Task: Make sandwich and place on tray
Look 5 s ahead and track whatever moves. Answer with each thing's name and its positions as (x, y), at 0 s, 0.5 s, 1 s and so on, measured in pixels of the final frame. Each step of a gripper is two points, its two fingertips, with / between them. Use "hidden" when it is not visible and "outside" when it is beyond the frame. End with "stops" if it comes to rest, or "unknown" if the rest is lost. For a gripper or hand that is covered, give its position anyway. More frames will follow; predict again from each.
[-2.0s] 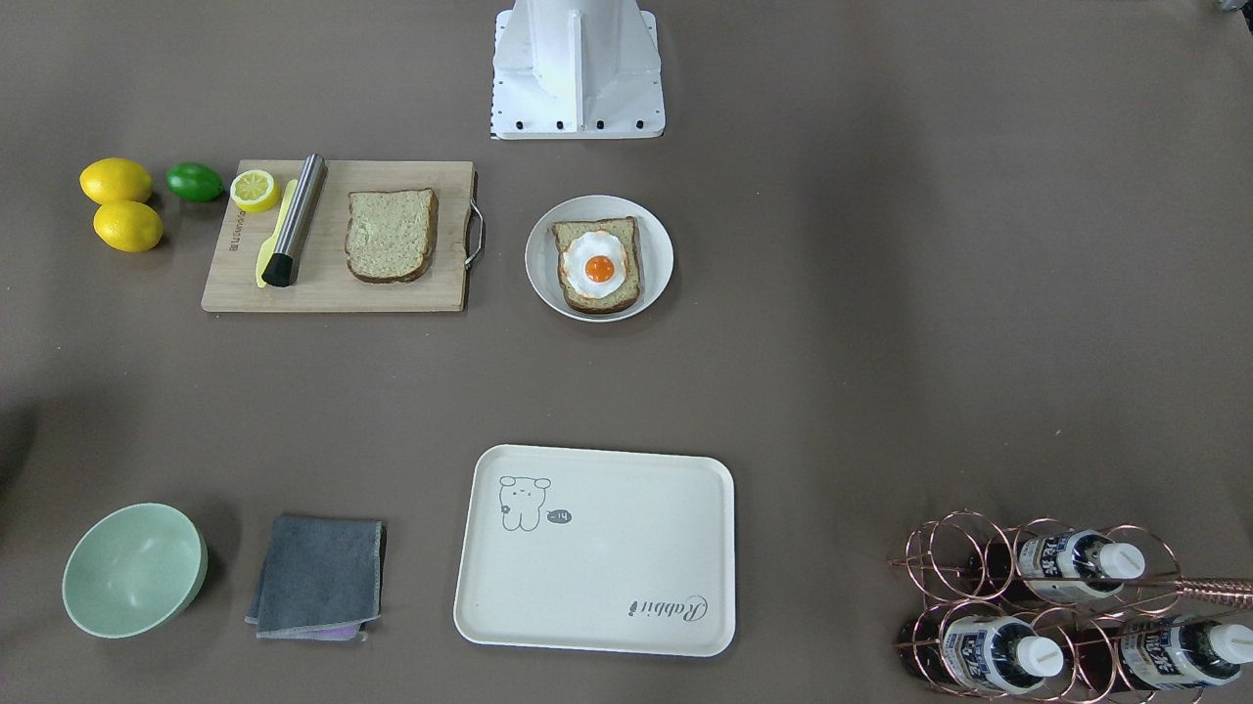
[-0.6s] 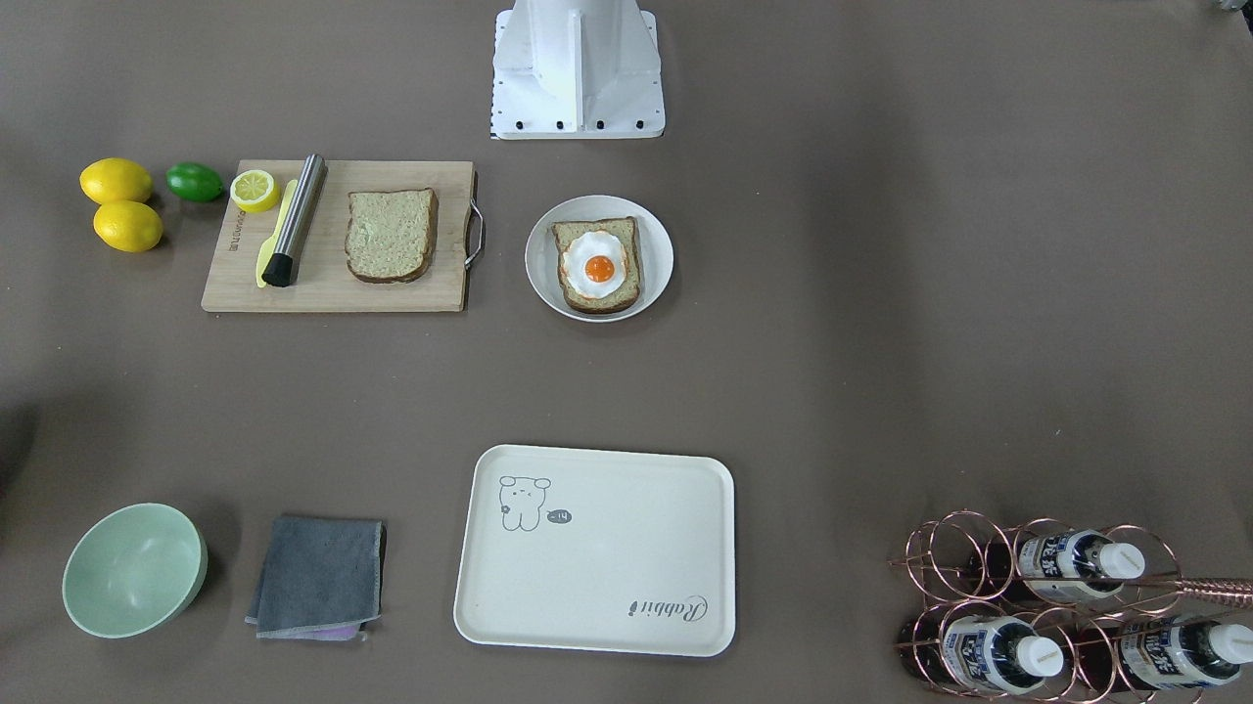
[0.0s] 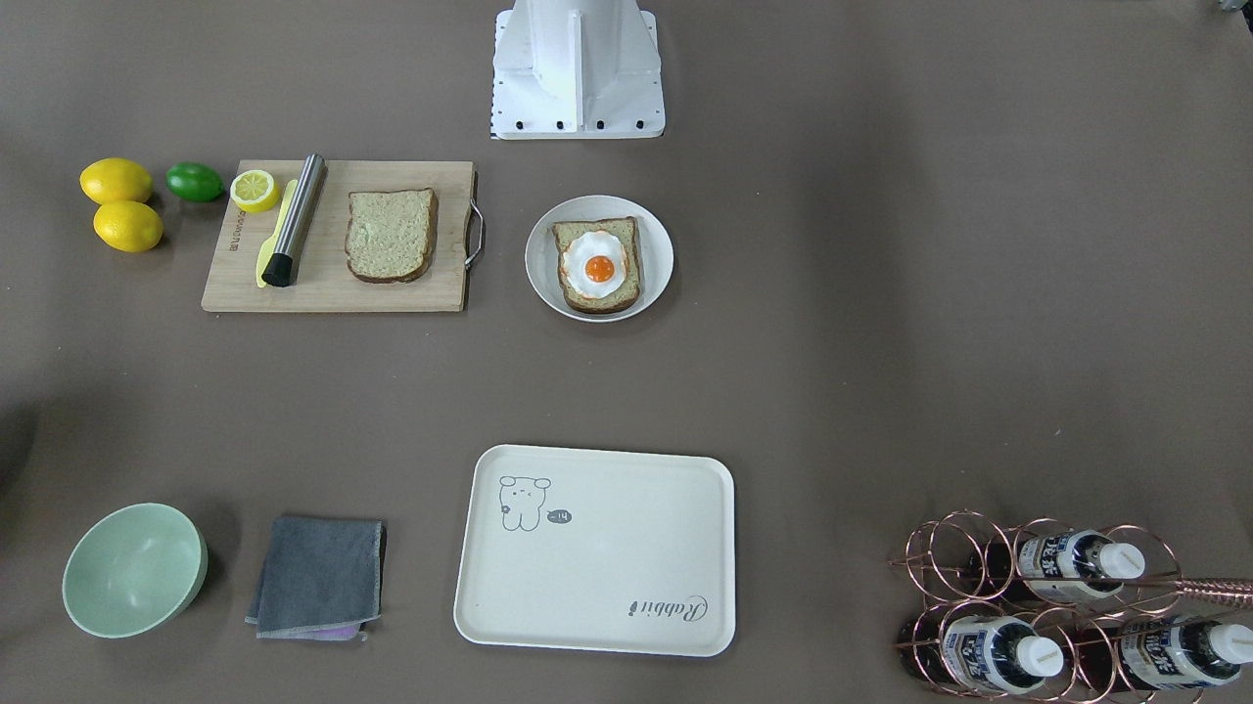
robot's right gripper: outside outside (119, 203)/(41, 213) (278, 208)/(211, 214) (349, 205)/(285, 214) (383, 226)/(326, 231) (384, 236)/(334, 240) (374, 239)/(337, 241) (370, 240)/(341, 241) (357, 239)/(356, 239) (358, 229)/(357, 229)

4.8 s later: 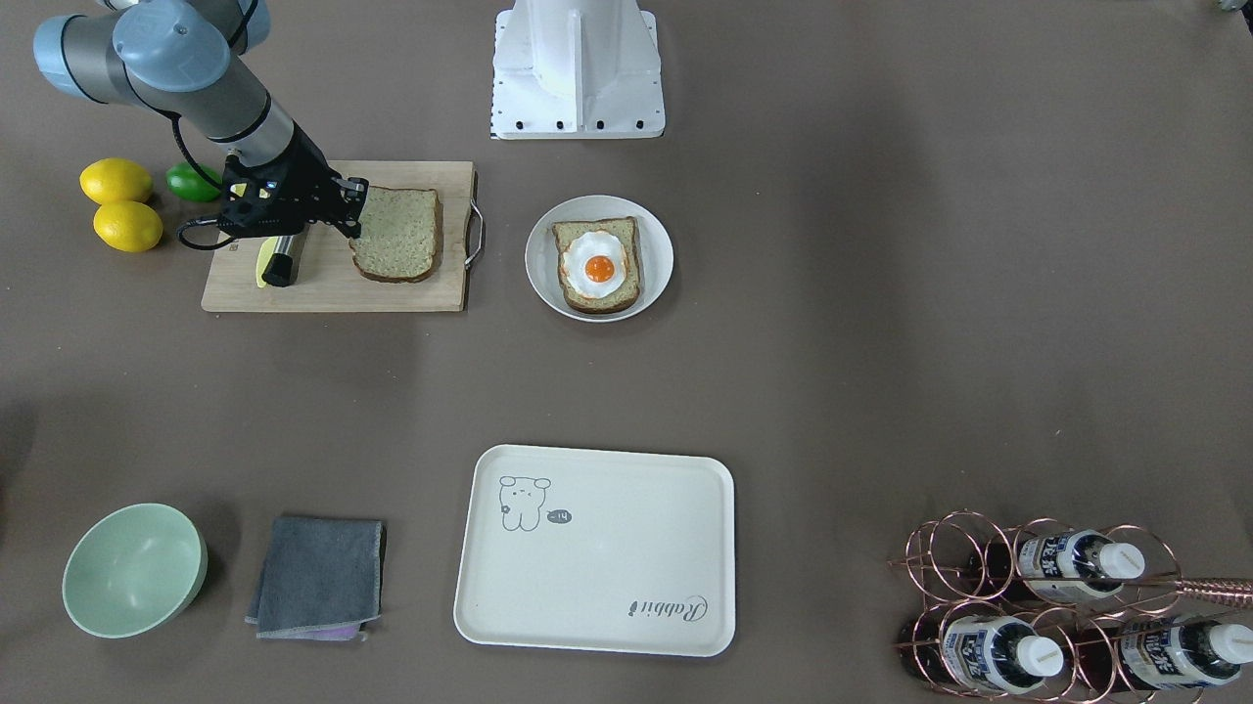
plain bread slice: (395, 233) (446, 221) (496, 210) (551, 204) (594, 216) (600, 229) (605, 239) stops
robot's left gripper: outside outside outside outside outside outside outside outside outside outside/(1233, 158) (1088, 195)/(1018, 191)
robot's right gripper: (357, 234)/(356, 234) (369, 222)/(368, 222) (438, 209)/(437, 209) (529, 197)/(527, 197) (571, 220)/(570, 220) (578, 233)/(577, 233) (577, 235)/(576, 235) (585, 235)/(561, 241) (587, 239)/(527, 254) (522, 265)/(460, 279) (433, 292)/(368, 307)

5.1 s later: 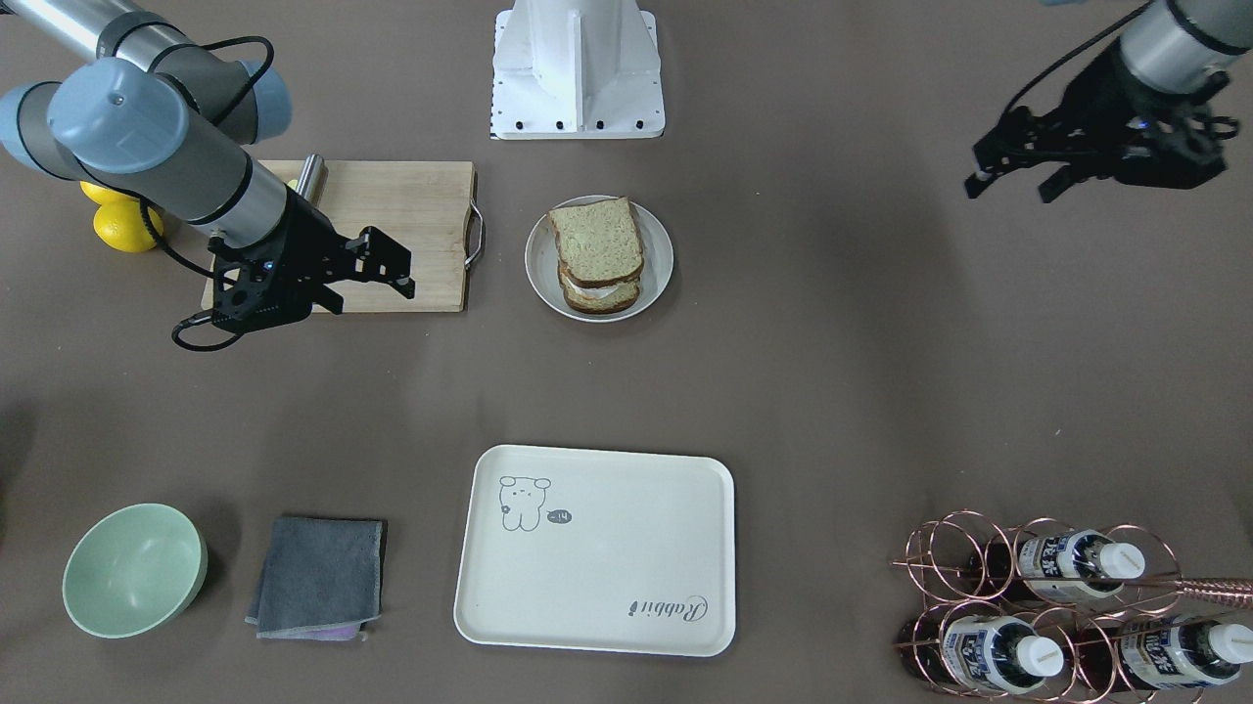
plain bread slice: (597, 241) (597, 241) (597, 241) (597, 241) (597, 241) (595, 240) (585, 239) (588, 269) (597, 326) (599, 439) (602, 502)
round white plate: (599, 258) (599, 258) (599, 258) (599, 258) (599, 258) (598, 258) (588, 257) (593, 289) (603, 347) (603, 459) (606, 523)
bread slice with fried egg: (597, 264) (597, 264) (597, 264) (597, 264) (597, 264) (596, 264) (588, 262) (592, 295) (601, 356) (601, 471) (604, 536)
robot's left gripper: (1020, 200)/(951, 197) (797, 225)/(732, 224) (726, 245)/(669, 242) (695, 243)/(654, 241) (683, 251)/(650, 249) (669, 250)/(645, 249) (648, 246)/(647, 246) (659, 265)/(657, 264) (673, 330)/(671, 330) (682, 439)/(680, 439) (680, 519)/(678, 520)
robot's right gripper: (404, 295)/(337, 309) (274, 300)/(200, 313) (169, 307)/(88, 321) (135, 304)/(53, 318) (130, 304)/(49, 318) (127, 301)/(46, 316) (120, 300)/(39, 315) (117, 299)/(36, 314) (107, 288)/(27, 302) (101, 278)/(20, 292) (96, 278)/(15, 292)

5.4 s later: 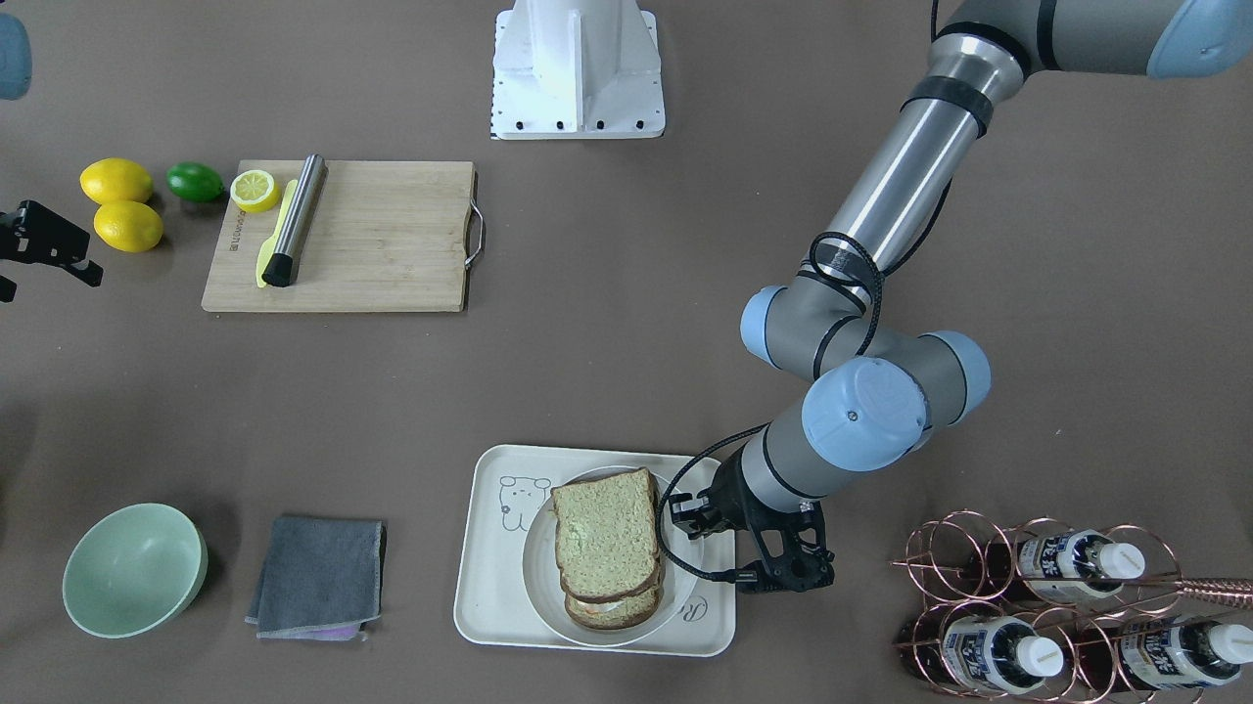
robot's left gripper: (688, 534)/(685, 534) (688, 537)/(675, 538) (709, 528)/(653, 531) (770, 438)/(713, 440) (889, 351)/(830, 344) (1049, 287)/(981, 267) (1220, 246)/(1143, 224) outside/(1238, 185) outside outside outside
robot's right gripper: (95, 279)/(15, 293) (95, 278)/(14, 292) (100, 275)/(20, 290) (92, 279)/(12, 292) (34, 292)/outside outside outside outside outside outside outside

